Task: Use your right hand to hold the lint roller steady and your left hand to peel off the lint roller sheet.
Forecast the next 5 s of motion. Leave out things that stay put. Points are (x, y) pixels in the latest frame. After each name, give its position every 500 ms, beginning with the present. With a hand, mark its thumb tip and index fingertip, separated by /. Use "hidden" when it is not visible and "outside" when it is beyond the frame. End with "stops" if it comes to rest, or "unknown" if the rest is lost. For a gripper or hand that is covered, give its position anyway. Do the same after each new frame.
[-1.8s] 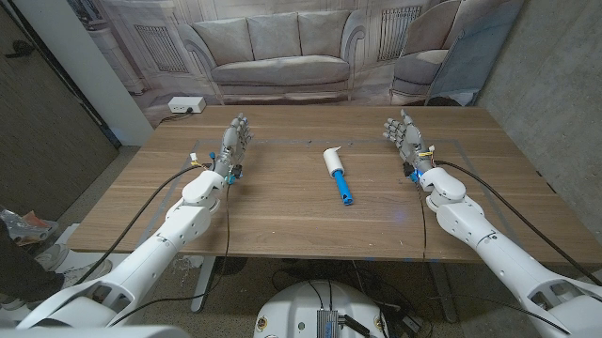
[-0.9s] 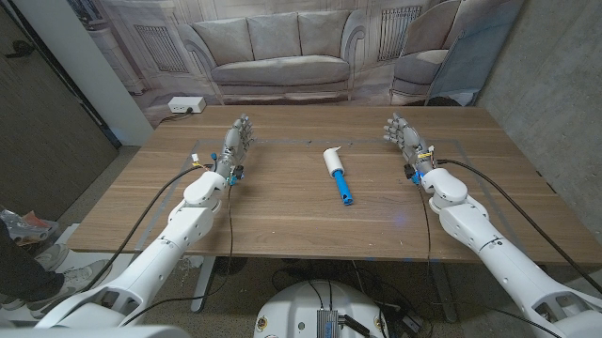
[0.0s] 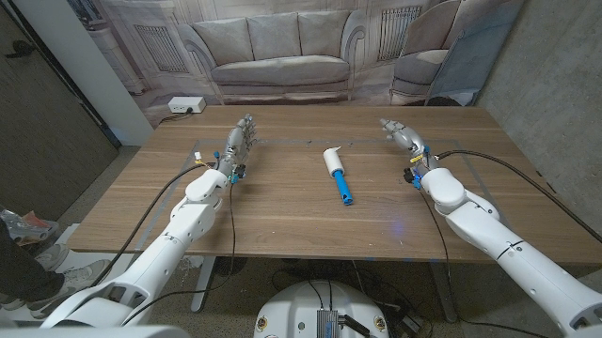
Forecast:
left robot hand: (248, 115)/(252, 118) (250, 115)/(254, 117) (252, 115)/(256, 117) (254, 115)/(258, 116) (255, 115)/(260, 116) stops
right robot hand: (382, 120)/(383, 126) (377, 129)/(372, 124) (368, 134)/(364, 129) (360, 140)/(359, 134) (354, 146)/(354, 140) (348, 153)/(351, 146) (345, 162)/(355, 150) (343, 167)/(355, 157) (341, 173)/(355, 163) (340, 179)/(353, 169) (338, 183)/(351, 173)

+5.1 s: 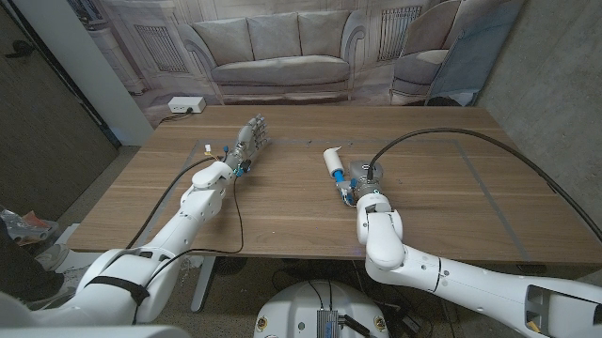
lint roller with blue handle: (338, 175) (339, 174) (340, 174) (342, 171) (344, 169) (344, 164) (345, 158) (345, 152) (347, 150) (348, 148) (350, 146)
left robot hand: (259, 115)/(264, 117) (259, 115)/(265, 117) (260, 115)/(266, 116) (260, 115)/(267, 116) (261, 115)/(269, 116) (262, 116)/(270, 116) (263, 117)/(271, 116) (263, 117)/(272, 116) (267, 117)/(275, 115) (271, 116)/(280, 114) (275, 115)/(284, 113)
right robot hand: (338, 184)/(351, 174) (344, 185)/(353, 175) (350, 186)/(355, 176) (350, 186)/(355, 173) (351, 185)/(355, 171) (353, 182)/(357, 168) (357, 178)/(360, 164) (361, 174)/(363, 160) (366, 170)/(362, 160) (370, 167)/(360, 161) (374, 163)/(358, 162)

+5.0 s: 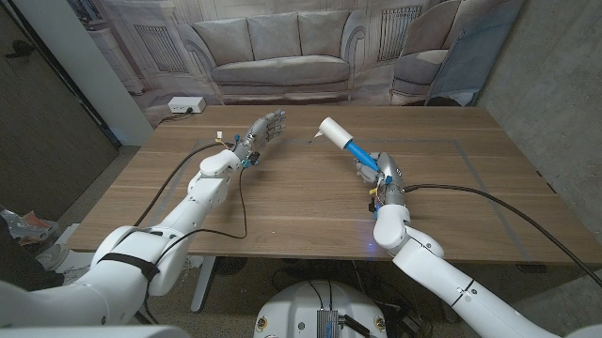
left robot hand: (275, 115)/(284, 113) (288, 117)/(295, 112) (301, 120)/(307, 112) (312, 121)/(316, 112) (316, 123)/(318, 115) (319, 125)/(320, 117) (320, 125)/(320, 117) (322, 124)/(320, 117) (322, 125)/(320, 117) (321, 124)/(321, 116) (319, 119)/(321, 112)

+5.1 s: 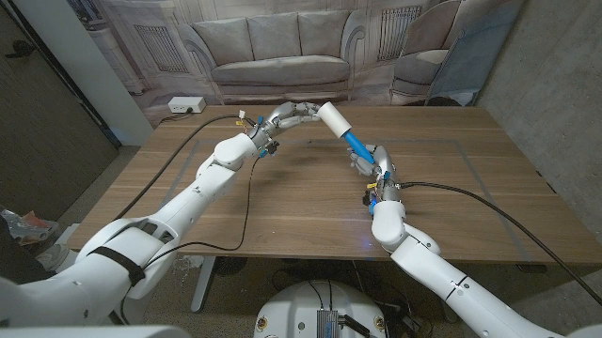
lint roller with blue handle: (347, 134) (349, 133) (351, 134) (360, 134) (376, 136) (381, 131) (362, 129) (350, 128) stops
left robot hand: (319, 118)/(321, 111) (327, 122)/(324, 113) (329, 123)/(326, 115) (326, 117)/(327, 109) (325, 113)/(326, 108) (326, 112)/(328, 104) (322, 107)/(326, 86) (323, 103)/(331, 79) (332, 100)/(347, 87) (335, 106)/(356, 93) (340, 104)/(355, 95)
right robot hand: (373, 153)/(352, 152) (373, 153)/(353, 152) (374, 153)/(354, 153) (379, 153)/(364, 156) (392, 157)/(377, 159) (397, 153)/(380, 156) (380, 148)/(367, 154) (370, 146)/(358, 152) stops

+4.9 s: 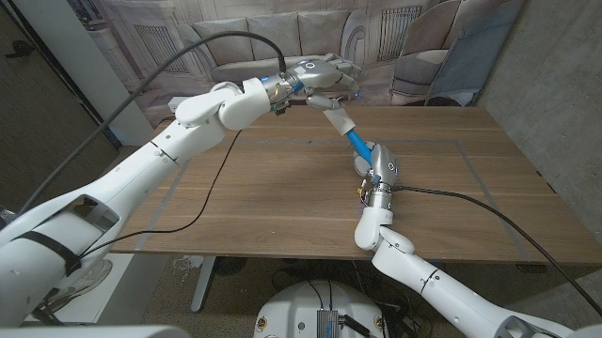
left robot hand: (338, 105)/(357, 95) (344, 101)/(351, 96) (343, 99)/(350, 94) (342, 97)/(350, 92) (343, 97)/(349, 93) (344, 96)/(349, 92) (346, 97)/(351, 92) stops

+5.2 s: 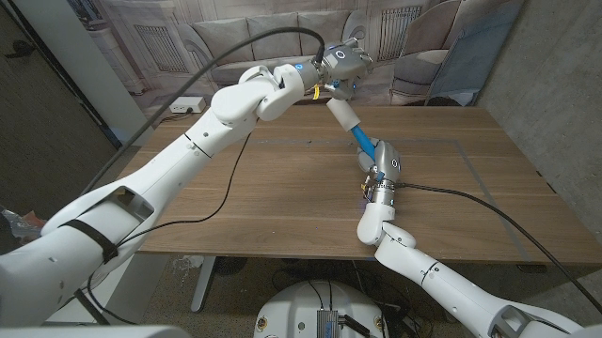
left robot hand: (349, 98)/(357, 88) (344, 100)/(351, 93) (343, 100)/(350, 94) (342, 101)/(349, 95) (342, 101)/(348, 96) (341, 102)/(346, 97) (337, 104)/(342, 99) stops

